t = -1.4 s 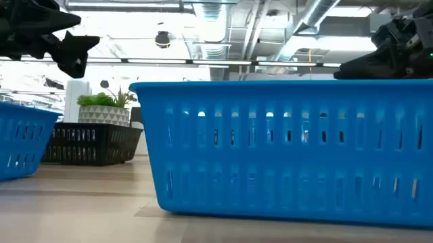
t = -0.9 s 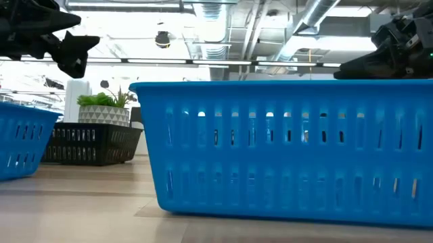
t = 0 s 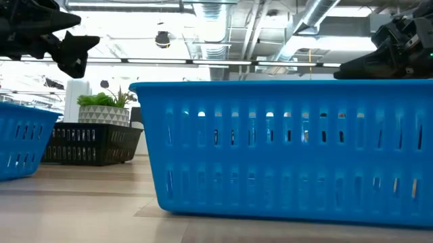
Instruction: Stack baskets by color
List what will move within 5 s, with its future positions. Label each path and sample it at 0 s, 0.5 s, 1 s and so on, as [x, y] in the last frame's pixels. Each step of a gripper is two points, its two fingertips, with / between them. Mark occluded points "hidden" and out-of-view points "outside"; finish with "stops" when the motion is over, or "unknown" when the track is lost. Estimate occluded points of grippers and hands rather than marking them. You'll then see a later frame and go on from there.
robot's left gripper: [99, 39]/[82, 23] [99, 40]/[83, 23] [108, 48]/[100, 33] [109, 29]/[107, 13] [114, 15]/[120, 5] [117, 16]/[122, 4] [114, 21]/[118, 10] stops
robot's right gripper: [338, 72]/[332, 80] [338, 72]/[332, 80] [336, 66]/[332, 78] [339, 3]/[334, 18] [307, 40]/[312, 44] [247, 70]/[250, 72] [216, 117]/[218, 118] [224, 142]/[224, 141] [223, 128]/[223, 128] [252, 78]/[252, 78] [274, 104]/[274, 104]

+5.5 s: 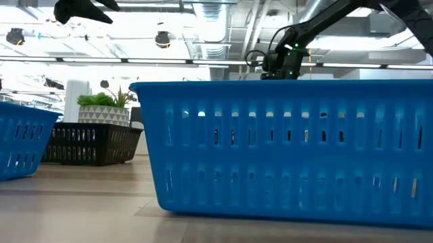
robot's right gripper: [278, 114]/[278, 114] [282, 112]/[282, 112] [286, 102]/[286, 102] [287, 112]/[287, 112] [285, 114]/[285, 114] [287, 114]/[287, 114] [286, 120]/[286, 120] [286, 128]/[286, 128] [285, 126]/[284, 127] [306, 114]/[310, 116] [328, 114]/[333, 113]

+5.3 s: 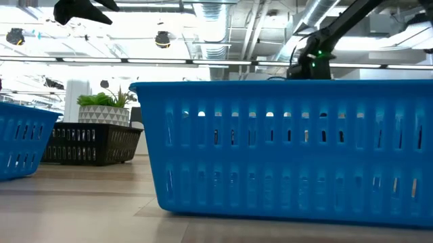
white basket: [165, 138] [165, 138] [165, 138] [165, 138] [165, 138] [164, 138] [162, 138] [161, 136] [169, 107] [204, 74] [238, 78]
robot's left gripper: [112, 24]/[118, 12] [112, 24]/[118, 13] [111, 25]/[117, 14] [111, 25]/[117, 15] [109, 27]/[115, 16] [107, 29]/[113, 19] stops
robot's right gripper: [326, 131]/[331, 130] [295, 139]/[299, 139] [259, 96]/[262, 97] [194, 89]/[196, 86] [183, 120]/[184, 117] [190, 138]/[189, 134] [185, 140]/[185, 138] [180, 142]/[181, 141] [182, 120]/[182, 120] [230, 66]/[230, 66] [262, 86]/[262, 86]

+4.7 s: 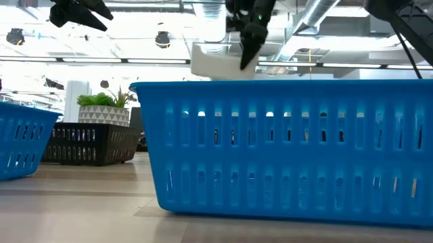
white basket: [224, 63] [248, 88] hidden hidden hidden hidden hidden hidden hidden hidden hidden
robot's right gripper: [243, 69]/[243, 69] [266, 94]/[266, 94] [274, 110]/[274, 110] [277, 118]/[277, 118] [281, 127]/[279, 127] [275, 102]/[273, 104] [308, 113]/[312, 112] [284, 128]/[287, 128] [276, 106]/[278, 107] [313, 83]/[315, 85] [370, 80]/[366, 87]

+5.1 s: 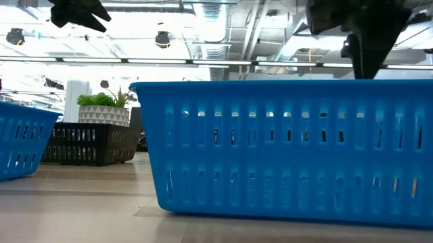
black slotted basket: hidden hidden hidden hidden [254, 58] [242, 92] hidden hidden hidden hidden hidden
robot's right gripper: [370, 79]/[364, 89] [385, 130]/[378, 131] [383, 147]/[380, 146] [328, 100]/[328, 100] [256, 42]/[256, 42] [248, 81]/[248, 81] [253, 110]/[252, 110] [252, 126]/[252, 126] [247, 129]/[246, 128] [225, 84]/[226, 85] [135, 51]/[140, 54]

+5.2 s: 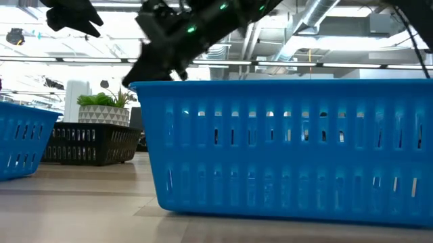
black slotted basket: [89, 144] [89, 144] [89, 144] [94, 141] [140, 106] [195, 87] hidden hidden hidden hidden hidden
robot's right gripper: [122, 82]/[127, 84] [106, 76]/[121, 84] [114, 113]/[128, 116] [128, 136]/[141, 136] [138, 129]/[139, 129] [223, 56]/[223, 56] [249, 84]/[248, 85] [247, 118]/[247, 118] [245, 116]/[244, 117] [282, 59]/[283, 68] [409, 29]/[402, 44]

